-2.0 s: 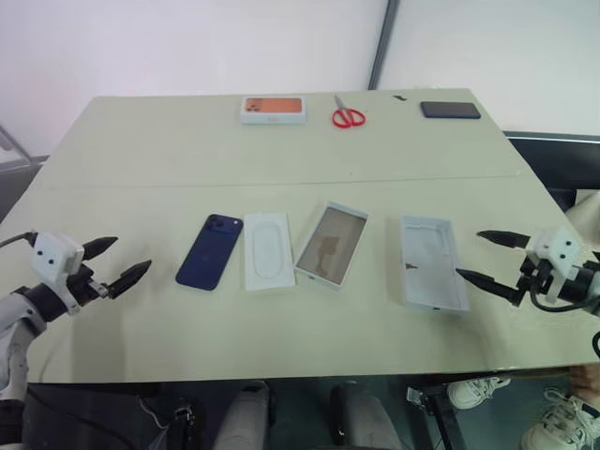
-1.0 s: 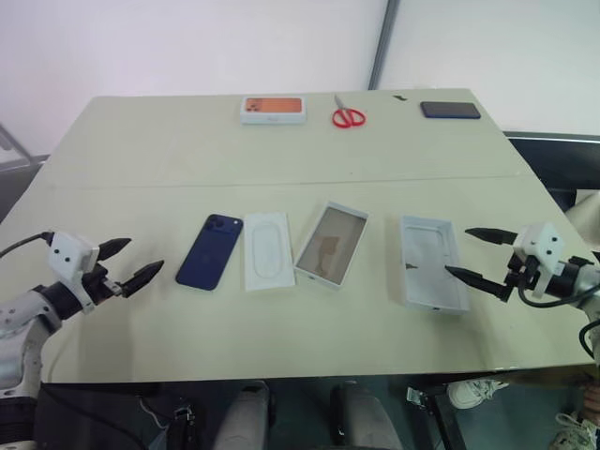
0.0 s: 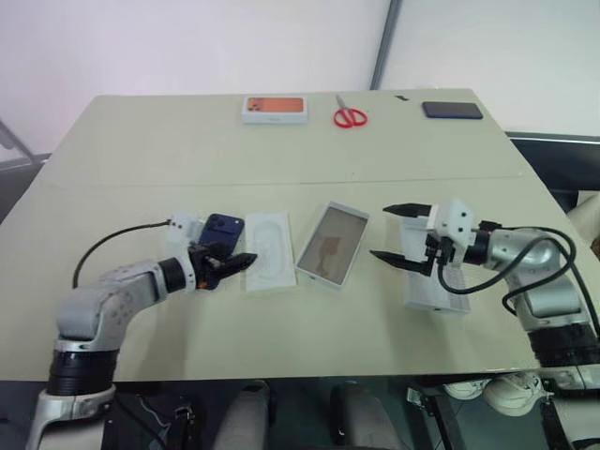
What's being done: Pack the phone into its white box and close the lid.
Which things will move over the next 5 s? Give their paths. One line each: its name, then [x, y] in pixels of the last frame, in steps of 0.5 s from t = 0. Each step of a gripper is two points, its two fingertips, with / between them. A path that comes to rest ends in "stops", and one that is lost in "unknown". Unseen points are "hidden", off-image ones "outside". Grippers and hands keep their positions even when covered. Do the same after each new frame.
white insert tray: [268, 250] [268, 250] [268, 250] [269, 251] [272, 248] [262, 230] [264, 229] [272, 228] [288, 232] [300, 237] [313, 242]
white box base with brown interior: [332, 245] [332, 245] [332, 245] [333, 245] [337, 245] [337, 245] [334, 244] [321, 245] [320, 250] stops
left gripper: [228, 247]/[258, 255] [249, 258]/[273, 262] [258, 256]/[267, 257] [258, 258]/[264, 258] [254, 258]/[258, 257] [244, 241]/[247, 240] [246, 241]/[249, 239] [253, 239]/[256, 238] [270, 242]/[273, 240] [291, 244]/[296, 241] [311, 246]/[318, 242]
right gripper: [382, 209]/[368, 250] [381, 209]/[367, 250] [382, 208]/[367, 249] [381, 207]/[367, 248] [372, 213]/[359, 255] [335, 244]/[327, 281] [318, 273]/[314, 285] [314, 277]/[312, 286] [321, 264]/[318, 287] [346, 248]/[341, 271] [370, 233]/[364, 255]

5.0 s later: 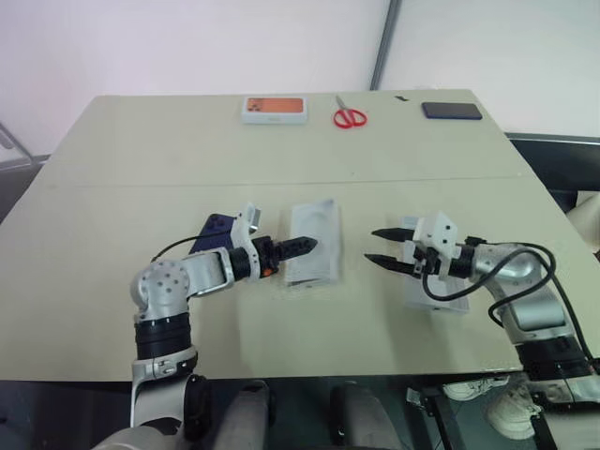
left gripper: [311, 246]/[318, 242] [297, 242]/[304, 238] [232, 213]/[254, 221] [222, 210]/[243, 228] [223, 211]/[244, 228] [224, 210]/[246, 227] [222, 213]/[244, 228] [215, 223]/[234, 234] [207, 234]/[222, 239] [200, 244]/[211, 245] [205, 247]/[216, 246]
right gripper: [370, 233]/[364, 255] [357, 224]/[349, 246] [319, 230]/[318, 232] [304, 248]/[304, 250] [312, 250]/[312, 252] [319, 252]/[319, 254] [316, 251]/[316, 253] [300, 249]/[300, 250] [269, 249]/[269, 251] [237, 249]/[237, 251] [232, 248]/[232, 250]

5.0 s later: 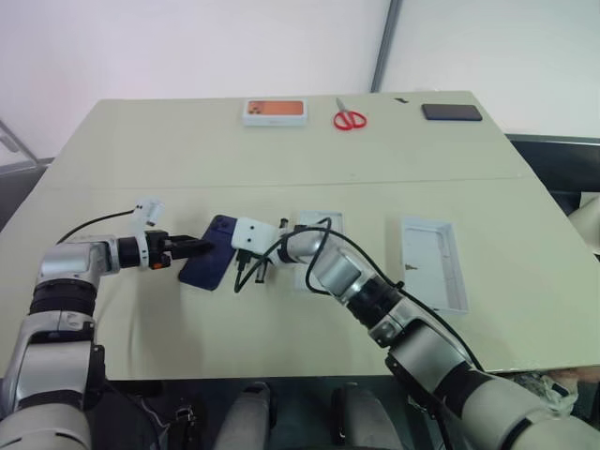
dark blue phone: [211, 252] [218, 257] [223, 257] [223, 257] [221, 256] [219, 255] [215, 253] [208, 243] [222, 245] [227, 243] [230, 239]
white insert tray: [317, 250] [317, 250] [317, 250] [317, 250] [315, 250] [313, 250] [312, 250] [312, 250] [312, 250] [309, 250] [288, 256]
white box base with brown interior: [318, 251] [318, 251] [318, 251] [318, 251] [316, 252] [314, 252] [312, 252] [312, 252] [312, 252] [309, 252] [288, 258]
left gripper: [205, 247]/[216, 246] [214, 253]/[223, 250] [221, 255]/[229, 250] [231, 257]/[237, 253] [227, 256]/[232, 252] [223, 257]/[227, 253] [217, 254]/[220, 250] [209, 241]/[212, 237] [223, 244]/[226, 240] [228, 242]/[231, 238] [230, 239]/[233, 235]
right gripper: [232, 248]/[232, 250] [239, 249]/[239, 251] [243, 251]/[243, 253] [244, 251]/[244, 253] [244, 248]/[243, 251] [244, 244]/[243, 247] [247, 231]/[242, 240] [294, 245]/[290, 276] [309, 270]/[308, 303] [303, 276]/[302, 297] [281, 283]/[279, 304]

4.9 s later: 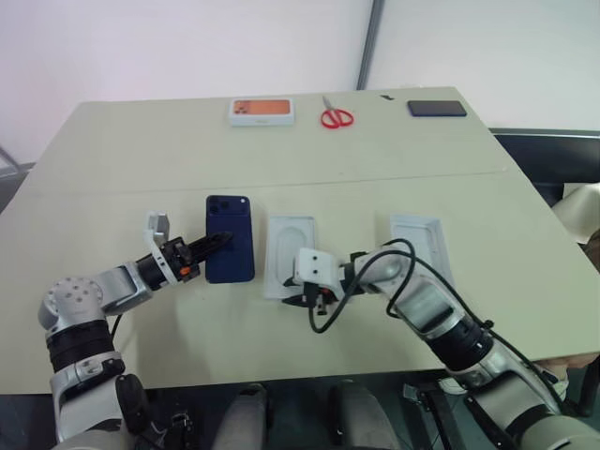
dark blue phone: [230, 238] [232, 240] [260, 247] [281, 252] [286, 253] [288, 255] [288, 256] [288, 257] [288, 258] [302, 259] [327, 261]
white insert tray: [290, 256] [281, 258] [286, 258] [286, 258] [286, 258] [286, 258] [287, 258] [288, 259] [288, 259] [302, 259] [327, 262]
white box base with brown interior: [290, 258] [281, 260] [286, 260] [286, 260] [286, 260] [286, 260] [287, 260] [288, 260] [288, 260] [302, 261] [328, 263]
white box lid with blue phone picture: [423, 261] [423, 261] [431, 264] [431, 264] [431, 264] [431, 264] [431, 264] [431, 264] [431, 264] [435, 265] [438, 266]
left gripper: [230, 238]/[232, 234] [233, 240]/[236, 236] [262, 247]/[264, 244] [283, 253]/[286, 249] [287, 244]/[292, 237] [277, 250]/[288, 241] [258, 245]/[265, 240] [238, 240]/[243, 239] [250, 248]/[252, 249] [275, 255]/[277, 257] [300, 257]/[302, 259]
right gripper: [283, 284]/[281, 301] [274, 278]/[271, 315] [320, 237]/[314, 278] [328, 232]/[321, 272] [323, 233]/[316, 274] [318, 231]/[310, 272] [320, 232]/[315, 257] [322, 234]/[320, 243] [319, 247]/[319, 250] [328, 255]/[328, 258] [352, 257]/[352, 260]

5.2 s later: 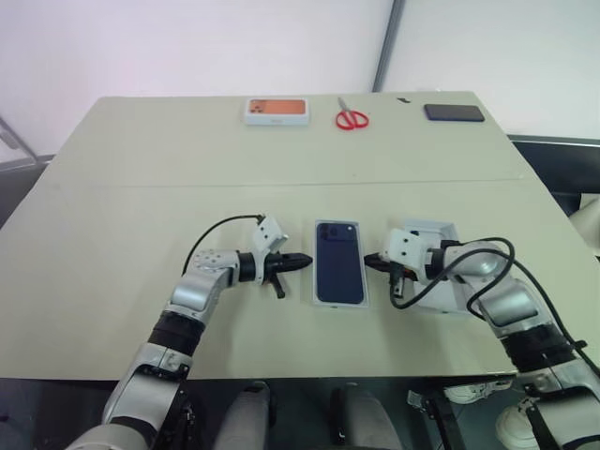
dark blue phone: [338, 262] [355, 265] [363, 266] stops
white insert tray: [338, 263] [356, 266] stops
white box base with brown interior: [339, 264] [356, 267] stops
white box lid with blue phone picture: [438, 266] [443, 265] [450, 264] [451, 264] [451, 264] [454, 264] [454, 264] [454, 264] [454, 264] [452, 264] [442, 253]
left gripper: [311, 259]/[313, 261] [327, 262]/[329, 263] [334, 263]/[336, 264] [324, 260]/[326, 261] [270, 212]/[290, 238] [261, 223]/[279, 252] [257, 239]/[272, 273] [255, 255]/[268, 294] [258, 263]/[268, 304] [263, 267]/[271, 308] [264, 262]/[273, 304]
right gripper: [364, 258]/[364, 261] [379, 260]/[379, 262] [385, 261]/[385, 263] [384, 262]/[384, 264] [403, 213]/[385, 249] [412, 216]/[387, 243] [423, 238]/[404, 264] [421, 256]/[411, 283] [418, 248]/[411, 277] [415, 251]/[408, 277] [418, 262]/[419, 269]

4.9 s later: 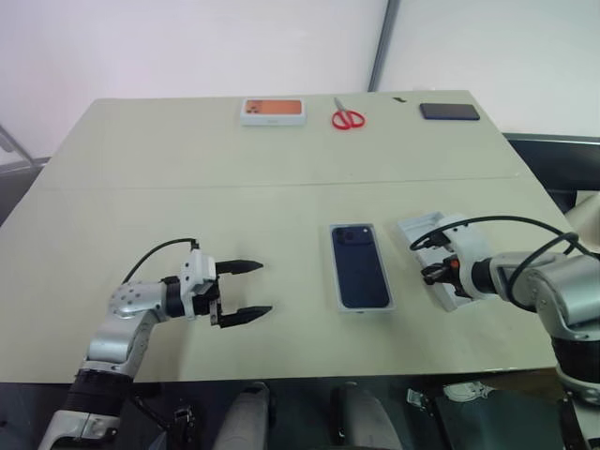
white box lid with blue phone picture: [446, 261] [424, 221] [378, 219] [331, 235] [316, 246] [320, 250] [325, 249] [337, 256] [348, 262] [351, 268] [351, 269]
left gripper: [264, 265]/[273, 307] [261, 249]/[273, 289] [258, 240]/[273, 276] [258, 231]/[276, 263] [274, 233]/[287, 255] [297, 243]/[301, 248] [308, 241]/[310, 243] [320, 242]/[321, 244] [331, 243]/[332, 245] [334, 244]/[336, 246] [308, 260]/[310, 262]
right gripper: [422, 271]/[424, 279] [405, 228]/[402, 230] [362, 227]/[359, 226] [324, 246]/[319, 242] [311, 252]/[306, 248] [311, 251]/[306, 247] [324, 244]/[319, 241] [346, 244]/[342, 240] [369, 243]/[364, 240] [384, 235]/[375, 243] [382, 242]/[378, 246]

